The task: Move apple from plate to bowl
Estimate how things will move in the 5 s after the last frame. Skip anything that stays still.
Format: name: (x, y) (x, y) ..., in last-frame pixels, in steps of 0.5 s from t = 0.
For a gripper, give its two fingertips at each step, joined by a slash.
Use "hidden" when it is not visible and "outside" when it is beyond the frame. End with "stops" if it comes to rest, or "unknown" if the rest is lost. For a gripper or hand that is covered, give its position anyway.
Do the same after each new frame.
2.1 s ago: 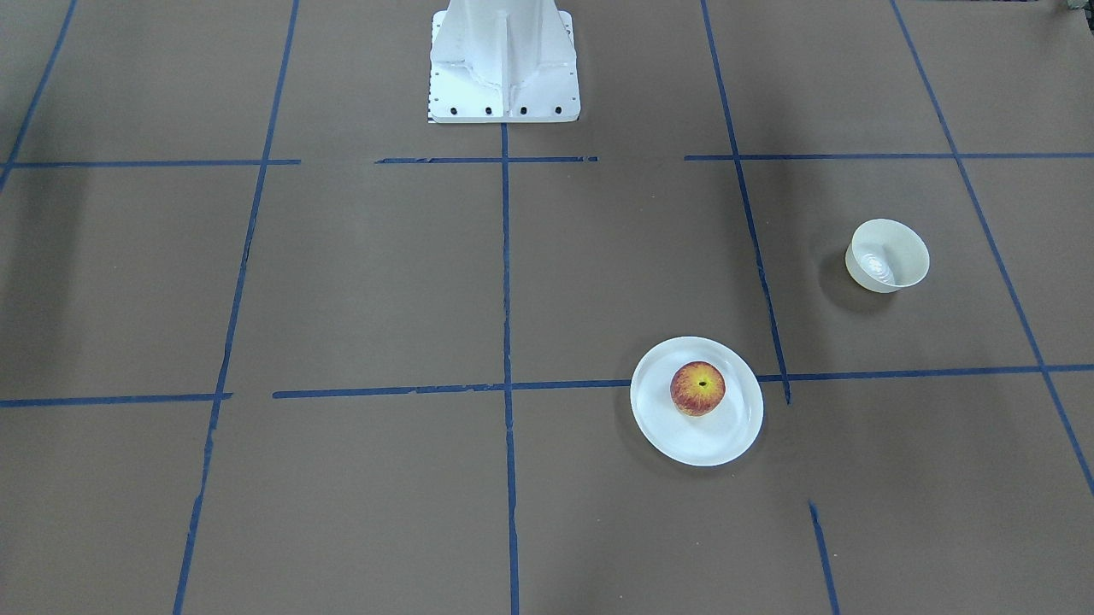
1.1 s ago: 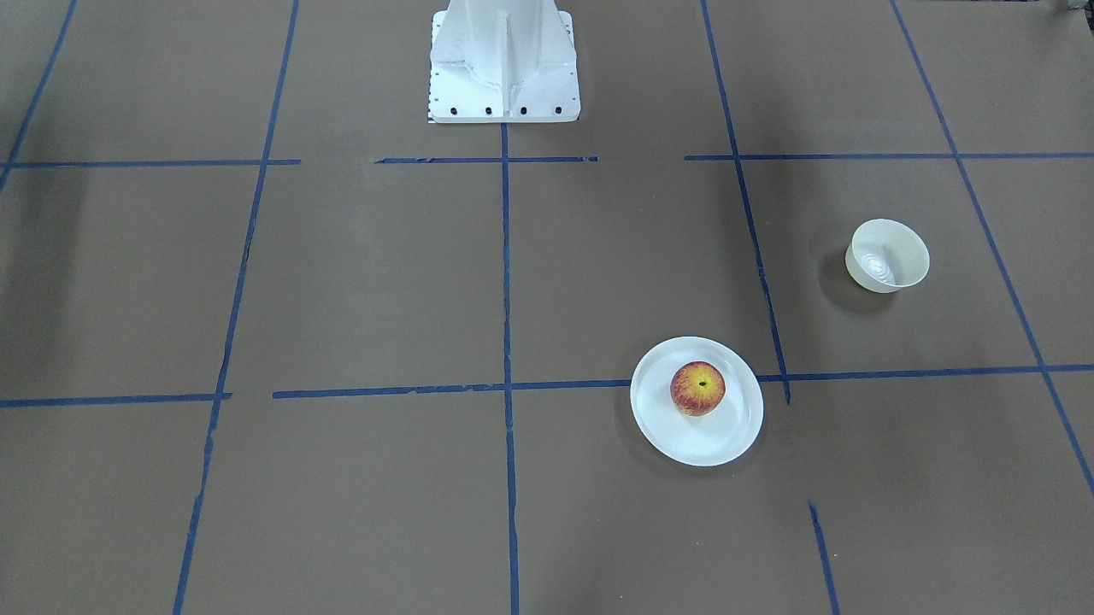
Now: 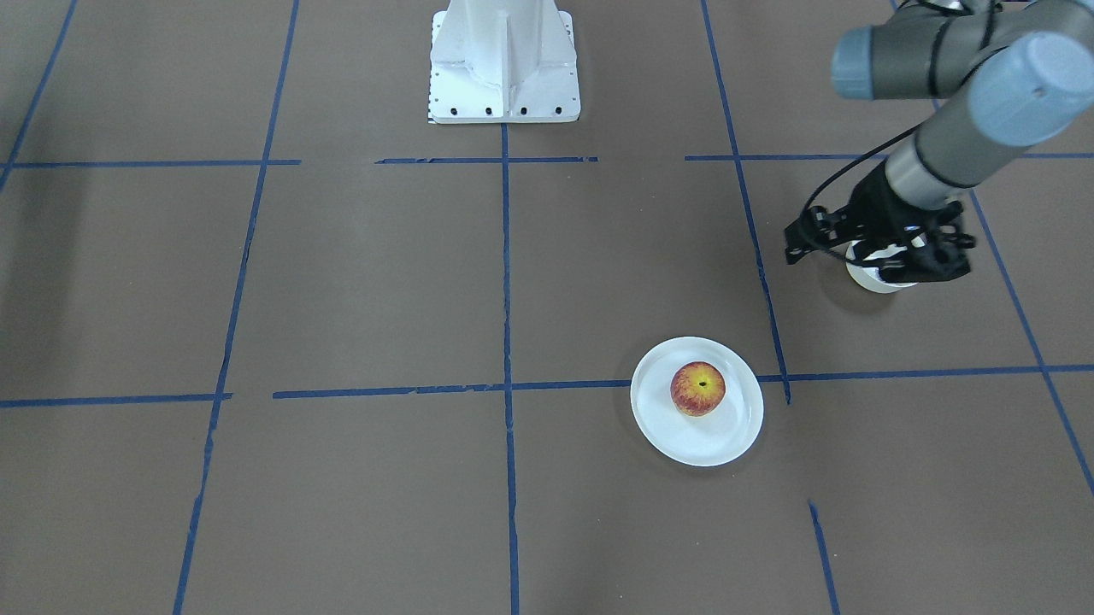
red-yellow apple: (697, 388) (697, 388) (697, 388) (697, 389) (704, 385) (719, 371) (765, 313) (840, 270) (911, 231) (913, 240) (910, 248)
robot's left gripper: (852, 258)/(790, 258) (747, 333)/(687, 339) (728, 368)/(667, 374) (729, 395)/(668, 402) (730, 401)/(674, 408) (726, 399)/(681, 405) (783, 327)/(735, 329) (882, 256)/(834, 253) (924, 246)/(881, 243) (922, 260)/(879, 258) (919, 272)/(877, 270)

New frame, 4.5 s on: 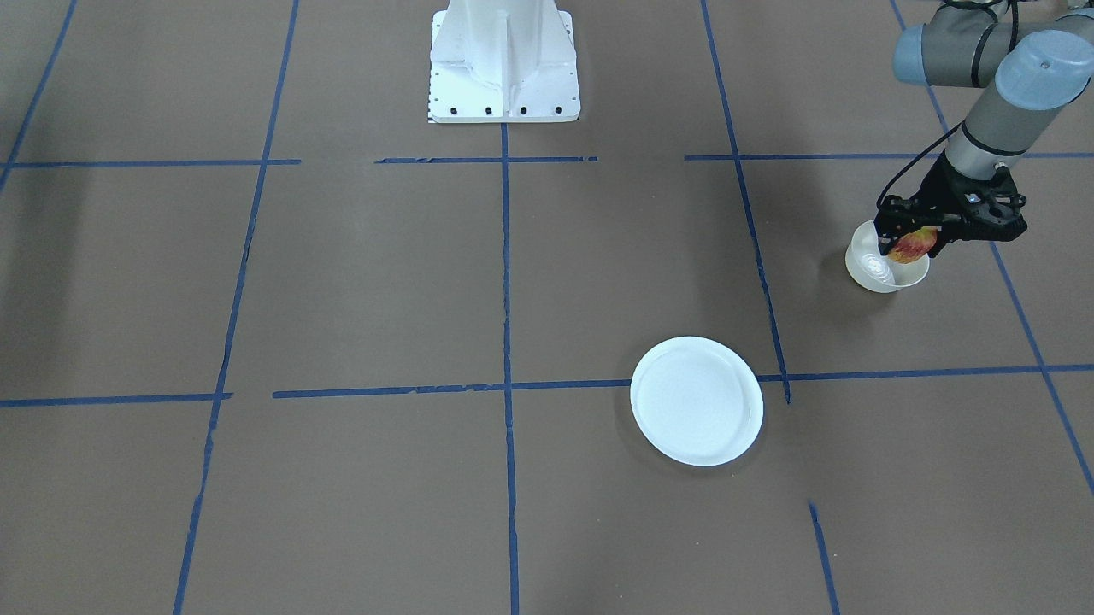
red-yellow apple: (913, 241) (910, 248) (907, 256) (902, 262) (895, 265) stops
robot's left gripper: (921, 261)/(879, 259) (919, 272)/(877, 270) (919, 274)/(877, 272) (916, 274)/(875, 274) (922, 272)/(869, 272) (923, 252)/(866, 248) (1031, 229)/(968, 220) outside outside outside outside

